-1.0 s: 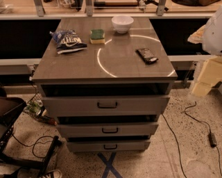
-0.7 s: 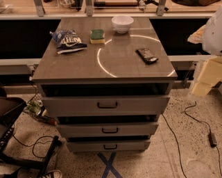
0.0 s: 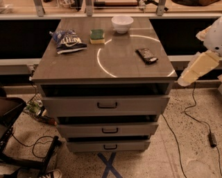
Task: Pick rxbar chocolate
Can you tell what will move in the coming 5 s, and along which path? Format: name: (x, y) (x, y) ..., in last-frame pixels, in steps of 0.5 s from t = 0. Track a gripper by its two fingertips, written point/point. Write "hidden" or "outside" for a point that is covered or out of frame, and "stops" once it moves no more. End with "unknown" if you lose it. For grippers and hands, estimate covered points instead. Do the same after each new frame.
robot gripper: (182, 83)/(198, 36) (179, 67)/(204, 32) (176, 50)/(210, 29) (167, 55)/(199, 34) (157, 60)/(189, 39) (145, 61)/(173, 42) (136, 60)/(161, 43) (134, 61)/(157, 46) (133, 61)/(155, 47) (135, 58)/(147, 49) (136, 56)/(140, 52)

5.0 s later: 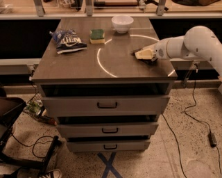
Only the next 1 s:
dark chocolate rxbar: (145, 56) (143, 54) (138, 46)
robot gripper: (136, 56)/(140, 52) (134, 53)/(138, 50) (129, 47)/(132, 43)

